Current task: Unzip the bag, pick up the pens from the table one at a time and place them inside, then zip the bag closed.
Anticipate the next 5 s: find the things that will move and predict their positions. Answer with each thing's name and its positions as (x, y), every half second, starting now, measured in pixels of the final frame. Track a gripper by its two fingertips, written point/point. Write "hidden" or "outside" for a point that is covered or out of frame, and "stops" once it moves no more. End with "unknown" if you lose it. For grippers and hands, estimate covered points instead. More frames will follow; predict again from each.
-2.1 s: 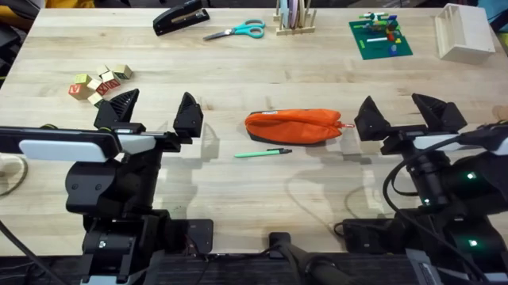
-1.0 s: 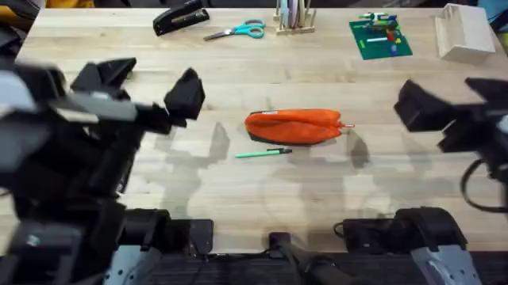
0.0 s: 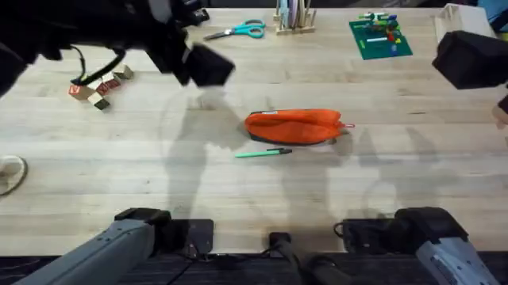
robot's left gripper: (202, 26)/(231, 64) (235, 56)/(240, 104) (248, 68)/(249, 114) (254, 89)/(255, 125) (261, 105)/(261, 135) (261, 118)/(261, 118) stops
robot's right gripper: (448, 33)/outside (450, 33)/outside (450, 33)/outside (450, 33)/outside (450, 33)/outside (442, 39)/outside (400, 94)/(451, 97) (373, 96)/(413, 102) (366, 99)/(393, 111) (359, 101)/(380, 120) (358, 104)/(381, 121)

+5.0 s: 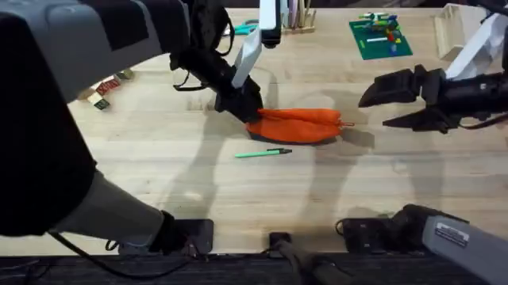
robot's left gripper: (262, 117)/(262, 117) (262, 117)/(262, 117) (262, 116)/(262, 116) (262, 116)/(262, 116) (262, 116)/(262, 116) (262, 116)/(262, 116) (262, 116)/(262, 116) (261, 115)/(261, 115) (261, 114)/(261, 115) (262, 110)/(261, 118) (263, 96)/(263, 127)
robot's right gripper: (358, 104)/(381, 121) (354, 103)/(376, 118) (332, 113)/(348, 126) (332, 120)/(332, 120) (334, 115)/(335, 115) (325, 102)/(325, 102) (280, 93)/(281, 93) (246, 95)/(246, 95) (248, 96)/(254, 94) (282, 107)/(308, 94) (294, 120)/(320, 100)

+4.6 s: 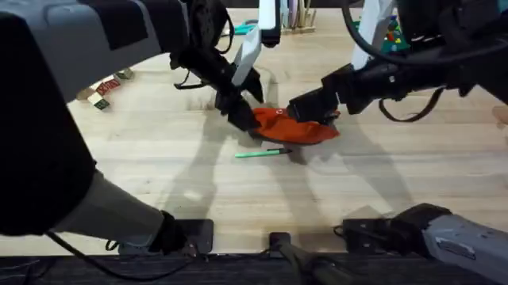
robot's left gripper: (262, 103)/(262, 125) (264, 95)/(263, 126) (243, 61)/(247, 96) (228, 47)/(235, 85) (228, 49)/(235, 86) (228, 49)/(235, 86) (228, 49)/(235, 86) (228, 49)/(235, 87) (226, 53)/(233, 90) (244, 79)/(247, 116) (241, 103)/(246, 137)
robot's right gripper: (285, 109)/(312, 94) (296, 116)/(323, 95) (314, 108)/(335, 83) (317, 94)/(317, 93) (301, 116)/(301, 116) (290, 116)/(290, 116) (284, 129)/(290, 113) (283, 134)/(292, 107) (292, 125)/(308, 93) (304, 112)/(327, 79) (305, 114)/(327, 82)

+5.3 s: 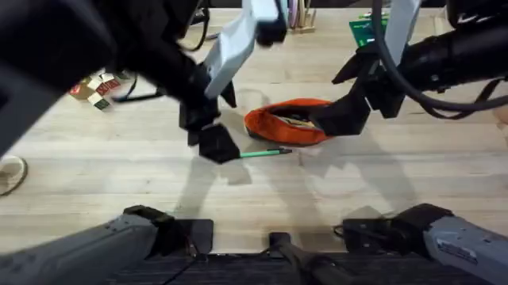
green pen with black cap: (264, 153) (264, 153) (264, 153) (264, 153) (264, 153) (264, 153) (264, 153) (264, 153) (264, 153) (267, 148) (284, 122)
robot's left gripper: (234, 109)/(239, 149) (222, 131)/(228, 176) (244, 137)/(250, 177) (242, 138)/(260, 168) (242, 138)/(261, 168) (250, 143)/(264, 176) (252, 145)/(263, 177) (252, 145)/(263, 178) (252, 145)/(263, 178) (261, 161)/(261, 163) (254, 159)/(254, 159)
robot's right gripper: (305, 114)/(328, 81) (305, 114)/(328, 81) (308, 114)/(331, 81) (308, 114)/(332, 81) (309, 114)/(332, 80) (311, 118)/(333, 84) (315, 122)/(337, 87) (323, 127)/(345, 96) (343, 148)/(361, 113) stops

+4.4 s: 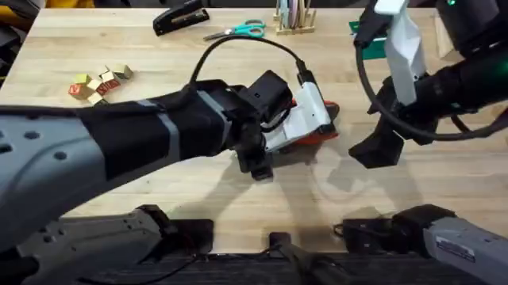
green pen with black cap: (264, 153) (280, 127) (297, 102) (314, 76) (326, 84) (328, 97) (313, 108) (304, 116) (304, 124) stops
robot's left gripper: (258, 155)/(261, 167) (261, 161)/(261, 161) (248, 131)/(248, 131) (299, 77)/(299, 77) (315, 86)/(315, 86) (315, 107)/(315, 107) (301, 107)/(301, 107) (288, 118)/(288, 118) (285, 112)/(288, 125) (284, 98)/(293, 131) (253, 68)/(270, 101)
robot's right gripper: (344, 149)/(362, 113) (344, 149)/(362, 113) (346, 144)/(366, 110) (348, 140)/(371, 105) (359, 138)/(386, 98) (363, 134)/(393, 95) stops

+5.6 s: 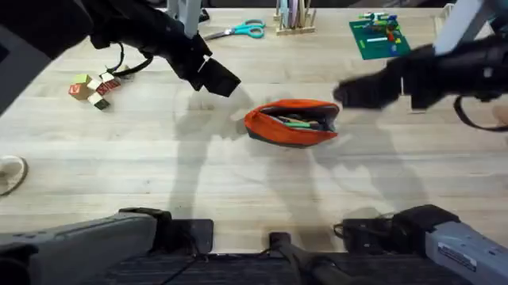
robot's left gripper: (210, 54)/(234, 81) (199, 69)/(213, 103) (185, 75)/(189, 115) (189, 82)/(188, 119) (198, 92)/(194, 125) (201, 93)/(196, 125) (202, 92)/(197, 124) (202, 93)/(197, 125) (205, 92)/(201, 124) (230, 88)/(223, 122) (259, 93)/(254, 121)
robot's right gripper: (330, 88)/(366, 76) (288, 84)/(326, 73) (232, 115)/(274, 109) (222, 129)/(265, 123) (217, 131)/(257, 130) (224, 118)/(259, 123) (238, 115)/(255, 118) (247, 116)/(247, 116) (247, 107)/(247, 107) (248, 103)/(248, 103) (249, 101)/(249, 101)

